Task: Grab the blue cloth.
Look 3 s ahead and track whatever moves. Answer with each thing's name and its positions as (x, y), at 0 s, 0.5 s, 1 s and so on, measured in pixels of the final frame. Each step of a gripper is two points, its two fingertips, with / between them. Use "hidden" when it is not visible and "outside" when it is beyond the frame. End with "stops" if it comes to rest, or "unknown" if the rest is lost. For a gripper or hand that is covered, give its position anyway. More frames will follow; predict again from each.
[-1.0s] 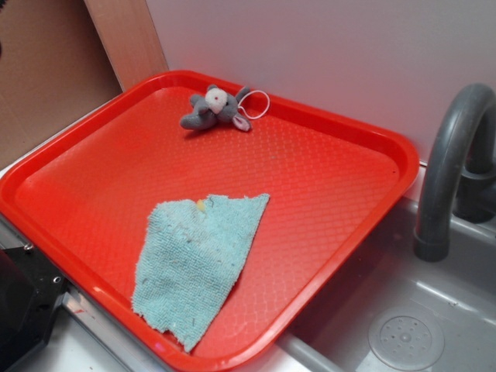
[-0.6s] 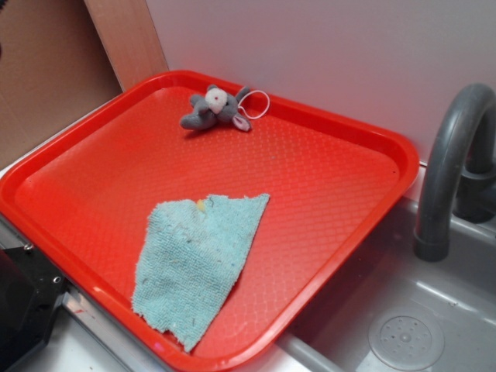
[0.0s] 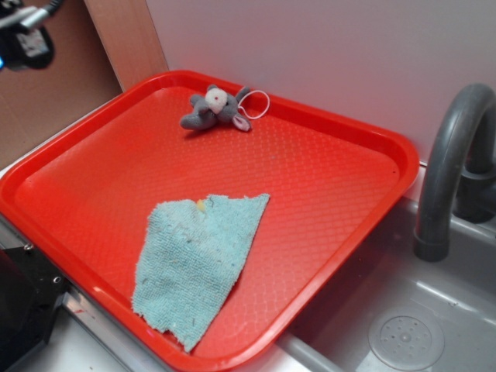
blue cloth: (195, 263) (195, 263) (195, 263) (195, 263) (159, 216) (113, 157) (85, 121)
robot's right gripper: outside/(37, 64) (77, 133)/(124, 134) (133, 204)/(182, 203) (169, 231)/(214, 219) (186, 229)/(206, 225) (126, 144)/(139, 145) (62, 51)/(79, 56)

